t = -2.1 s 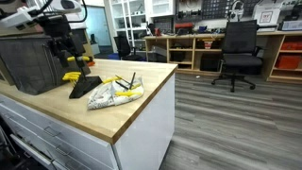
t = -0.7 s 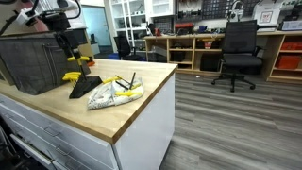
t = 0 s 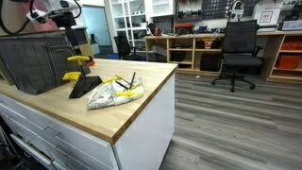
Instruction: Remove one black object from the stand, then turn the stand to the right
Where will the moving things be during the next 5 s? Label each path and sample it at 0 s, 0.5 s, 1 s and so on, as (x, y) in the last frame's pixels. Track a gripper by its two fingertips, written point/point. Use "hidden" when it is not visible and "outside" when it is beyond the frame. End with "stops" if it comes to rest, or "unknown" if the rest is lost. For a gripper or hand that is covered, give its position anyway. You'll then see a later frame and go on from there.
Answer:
large black hex key with yellow T-handle: (81, 67) (81, 67) (81, 67) (81, 67) (81, 67) (81, 67) (81, 66) (80, 65) (74, 63) (72, 59) (81, 46)
gripper: (80, 54)/(78, 51) (77, 54)/(78, 51) (79, 49)/(80, 45) (77, 51)/(80, 48) (82, 59)/(85, 55) (78, 63)/(82, 59) (80, 61)/(81, 59) (79, 59)/(79, 58) (70, 54)/(70, 53) (70, 53)/(71, 52) (78, 36)/(79, 35)

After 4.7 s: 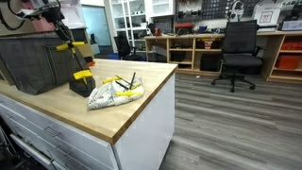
large black hex key with yellow T-handle: (74, 55) (87, 37) (101, 41) (111, 51) (110, 58) (109, 65) (108, 74) (105, 85) (105, 89) stops
gripper: (73, 47)/(73, 46) (85, 29)/(85, 28) (98, 27)/(98, 27) (106, 43)/(106, 44) (101, 60)/(101, 63) (102, 63)/(101, 66) (99, 64)/(97, 69) (95, 59)/(92, 72) (90, 59)/(85, 71) (82, 66)/(77, 70) (67, 58)/(64, 56)

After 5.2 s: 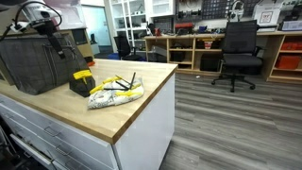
black hex key stand with small yellow keys: (83, 85) (83, 85) (83, 85) (83, 85) (83, 85) (86, 85) (88, 85) stops
gripper: (64, 58)/(61, 55) (66, 72)/(64, 68) (64, 83)/(62, 81) (64, 85)/(64, 85) (66, 85)/(66, 85) (71, 86)/(71, 86) (78, 82)/(78, 82) (81, 68)/(81, 68) (88, 51)/(88, 51) (102, 54)/(102, 54) (103, 65)/(103, 64)

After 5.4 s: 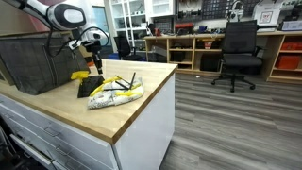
gripper: (101, 74)/(101, 74) (99, 80)/(99, 80) (96, 84)/(96, 84) (95, 86)/(95, 86) (94, 86)/(94, 86) (95, 89)/(95, 89) (95, 89)/(95, 89) (93, 88)/(93, 88) (91, 89)/(91, 89) (84, 94)/(84, 94) (87, 93)/(87, 93)

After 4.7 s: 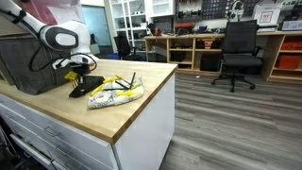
gripper: (83, 95)/(83, 95) (89, 90)/(89, 90) (92, 87)/(92, 87) (94, 86)/(94, 86) (93, 87)/(93, 87) (91, 87)/(91, 87) (92, 88)/(92, 88) (89, 89)/(89, 89) (84, 90)/(84, 90) (83, 90)/(83, 90) (86, 81)/(86, 81)

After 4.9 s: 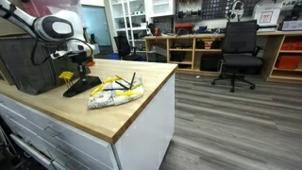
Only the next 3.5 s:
gripper: (86, 85)/(86, 85) (82, 71)/(82, 71) (73, 63)/(73, 63) (59, 56)/(59, 56) (52, 48)/(52, 48) (44, 37)/(44, 37) (41, 32)/(39, 33) (41, 32)/(38, 33)

